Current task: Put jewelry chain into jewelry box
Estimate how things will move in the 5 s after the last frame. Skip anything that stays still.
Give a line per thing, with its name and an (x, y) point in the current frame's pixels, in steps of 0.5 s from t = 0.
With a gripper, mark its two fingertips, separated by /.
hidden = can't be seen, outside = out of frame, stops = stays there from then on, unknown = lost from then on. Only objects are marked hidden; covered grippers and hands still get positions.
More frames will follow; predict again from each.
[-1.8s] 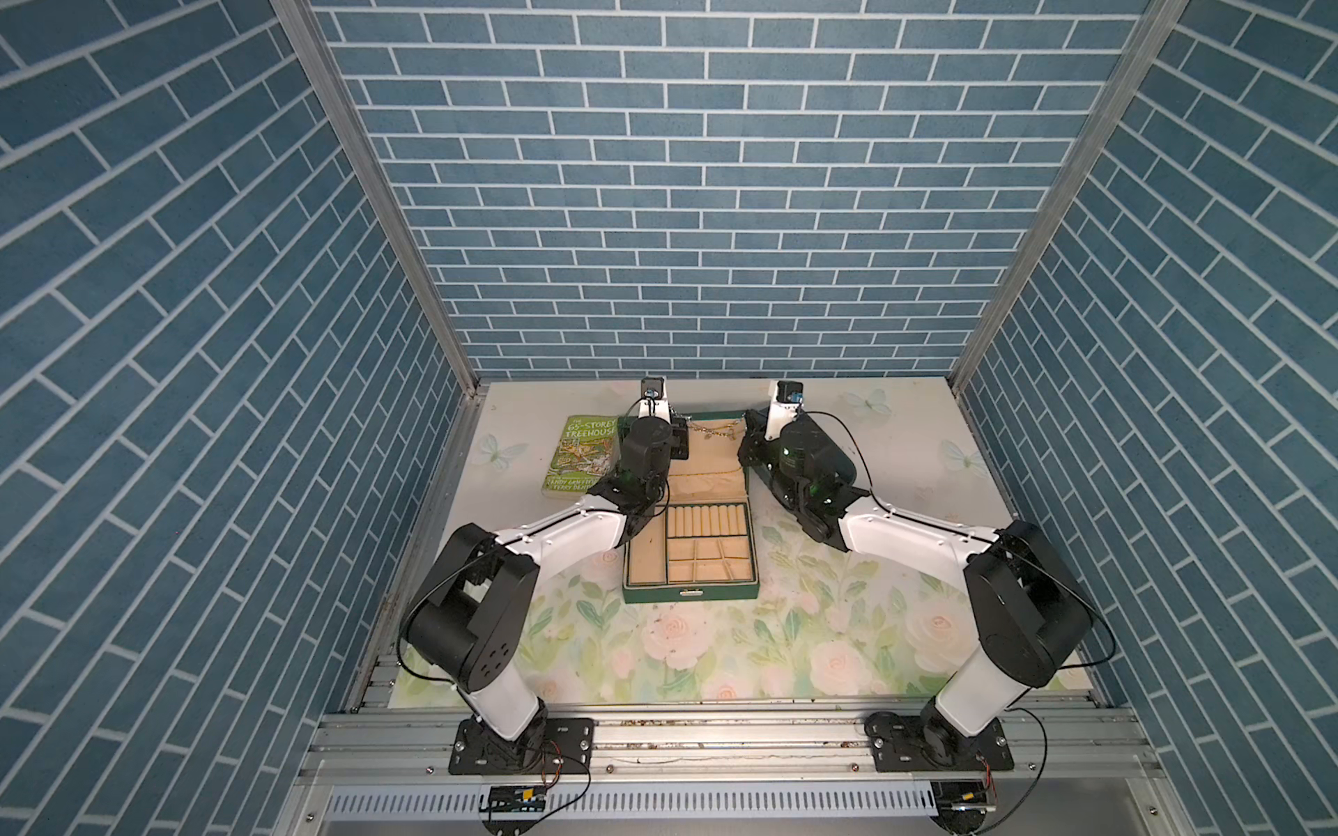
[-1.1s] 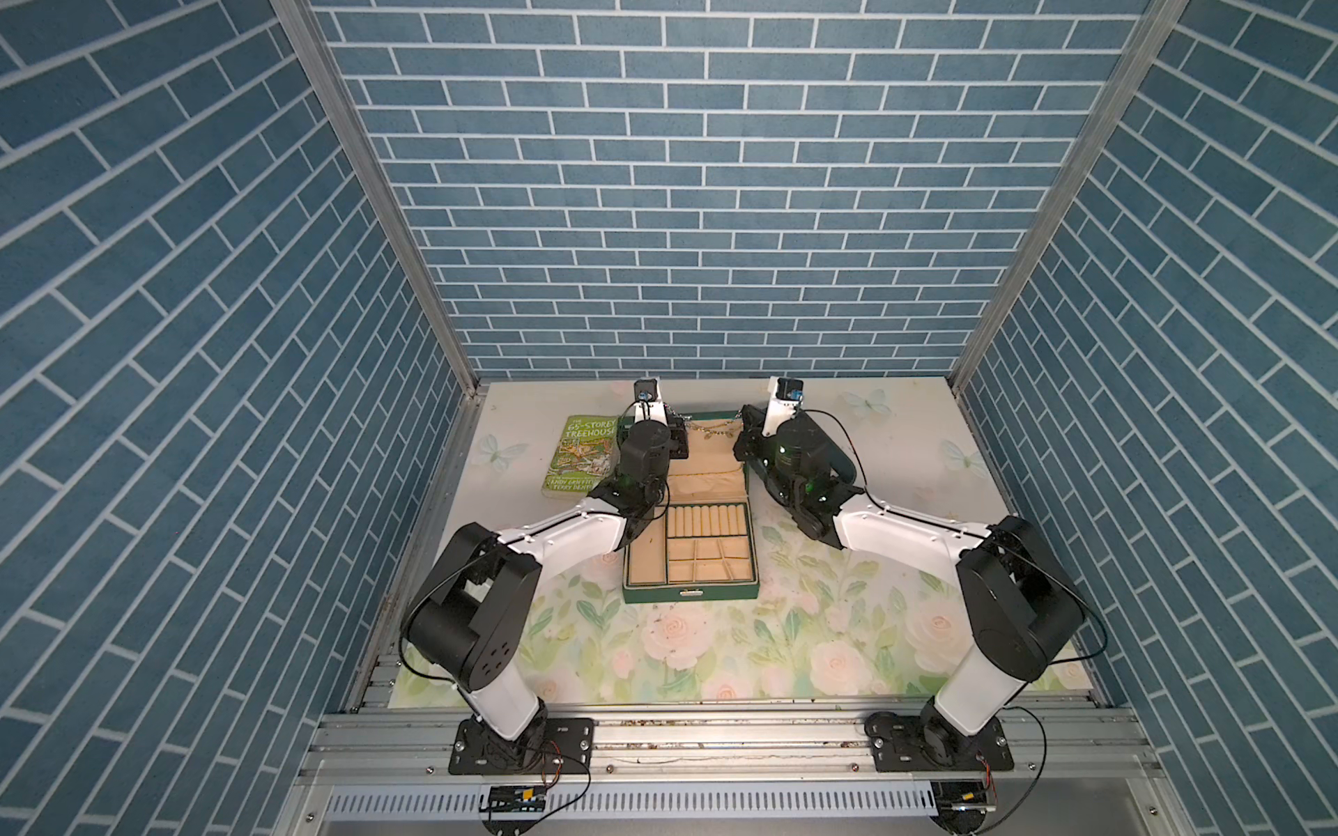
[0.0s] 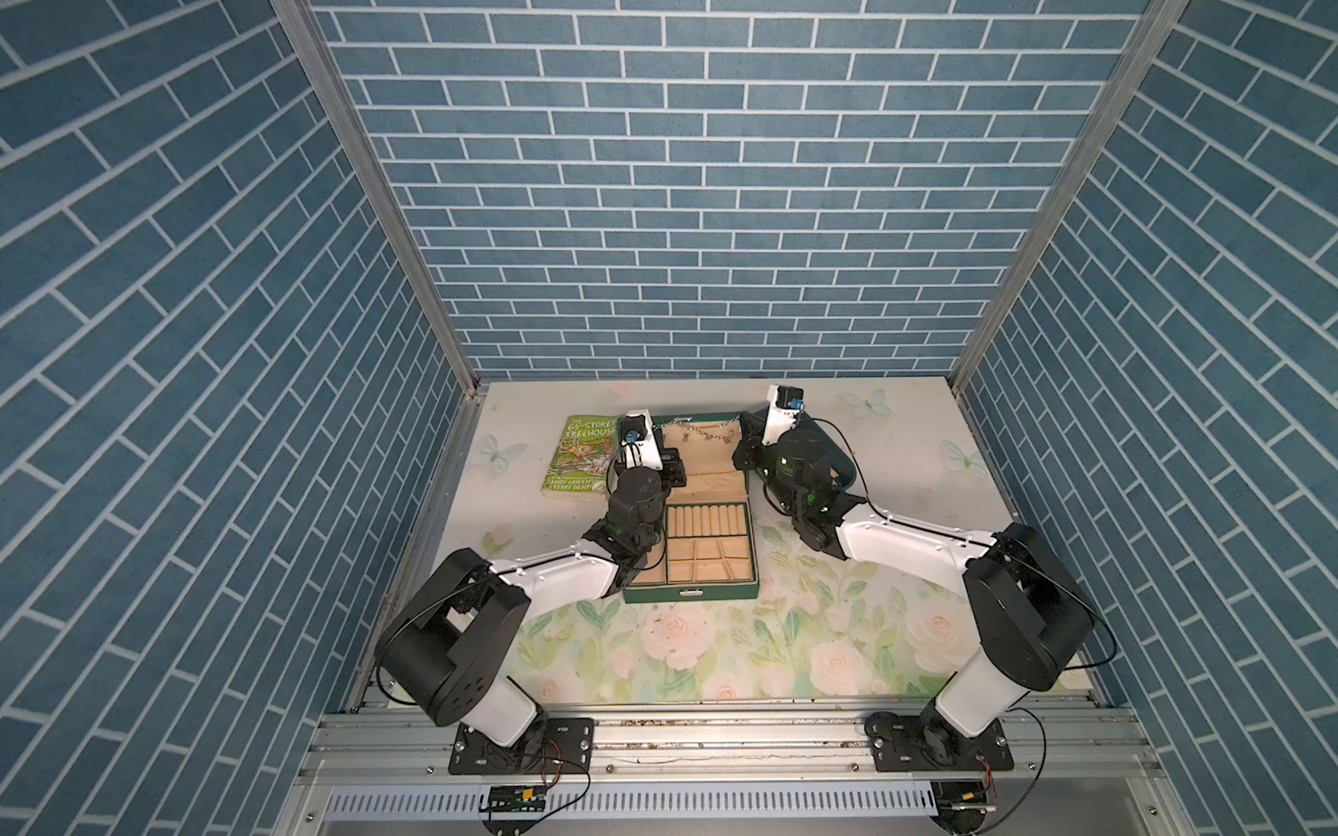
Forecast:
robot's left gripper: (657, 428)/(659, 428) (626, 401)/(662, 391) (643, 416)/(674, 406) (649, 444)/(677, 435) (652, 447)/(679, 438) (661, 453)/(687, 446) (682, 468)/(706, 463) stops
robot's right gripper: (741, 416)/(743, 416) (741, 416)/(743, 416) (742, 414)/(744, 414) (742, 421)/(744, 421) (736, 427)/(738, 427) (738, 437)/(739, 437) (737, 449)/(739, 449) (735, 458)/(737, 458) (737, 468)/(739, 468) (730, 472)/(732, 472) (724, 470)/(733, 470)

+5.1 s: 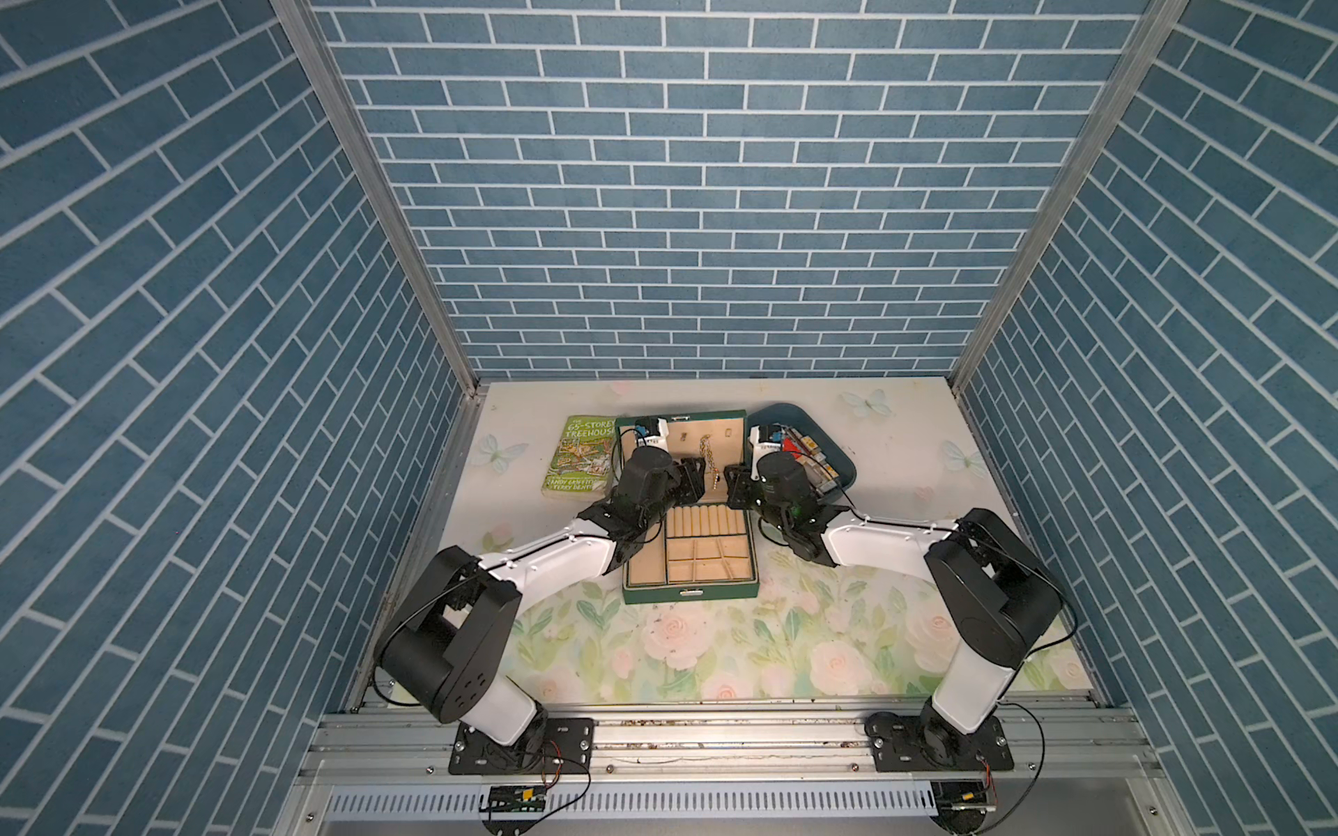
robot's left gripper: (679, 465)/(704, 461) (658, 431)/(691, 427) (667, 357)/(696, 354) (678, 370)/(702, 367) (683, 372)/(706, 369) (687, 377)/(709, 375) (691, 378)/(711, 376) (692, 377)/(712, 375) (691, 377)/(712, 375) (685, 367)/(708, 365) (623, 347)/(673, 341)
robot's right gripper: (724, 470)/(733, 471) (725, 454)/(751, 452) (729, 457)/(730, 456) (721, 455)/(723, 454) (710, 437)/(711, 436) (708, 433)/(709, 432) (706, 429)/(707, 428) (705, 427)/(707, 426) (705, 429)/(711, 427) (710, 426)/(718, 422) (737, 425)/(772, 409)

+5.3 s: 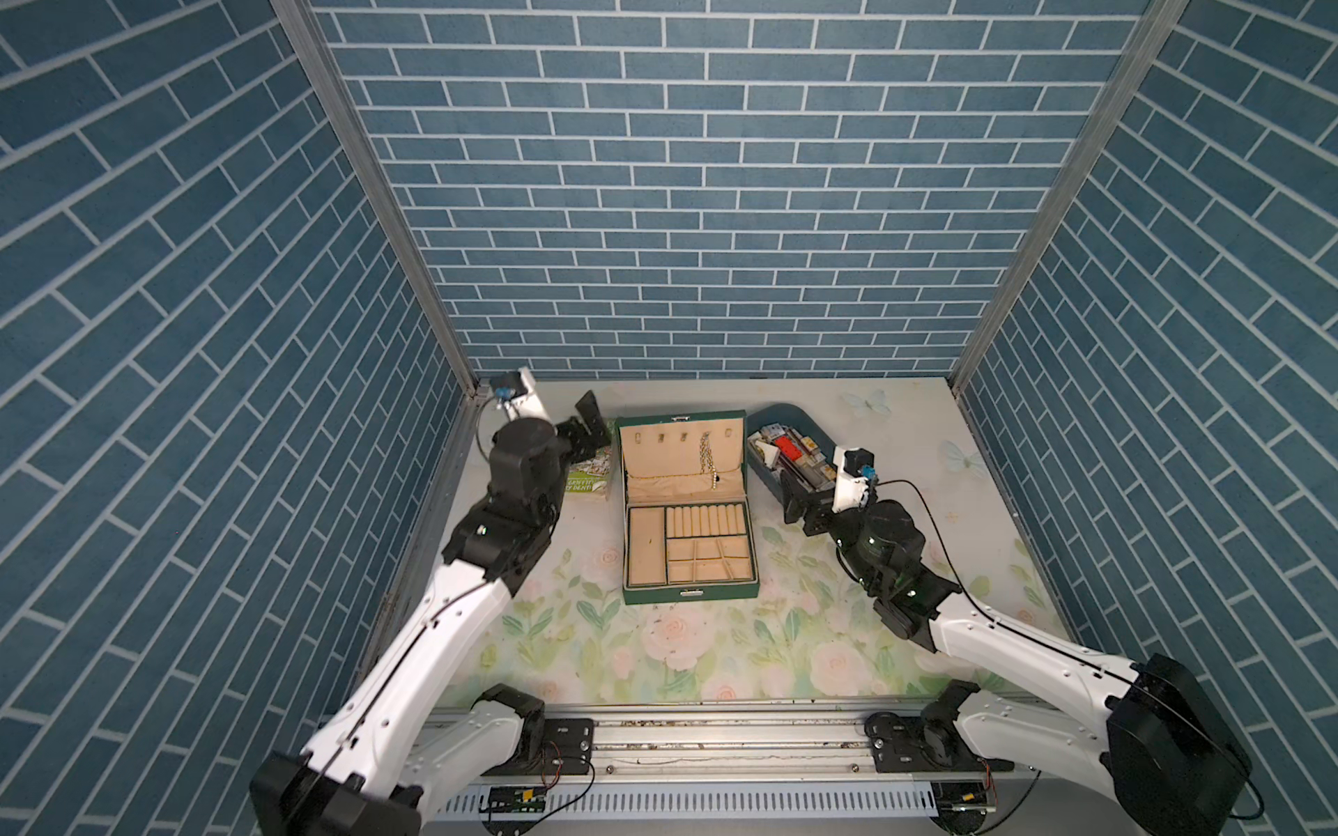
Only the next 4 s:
robot's left gripper: (534, 414)/(591, 395) (506, 512)/(562, 503) (517, 504)/(572, 501) (506, 491)/(560, 483) (506, 494)/(560, 485) (506, 494)/(560, 485) (506, 494)/(560, 485) (502, 498)/(556, 487) (515, 490)/(568, 485)
robot's right gripper: (784, 471)/(835, 462) (880, 467)/(938, 474) (891, 506)/(946, 512) (897, 486)/(952, 494) stops

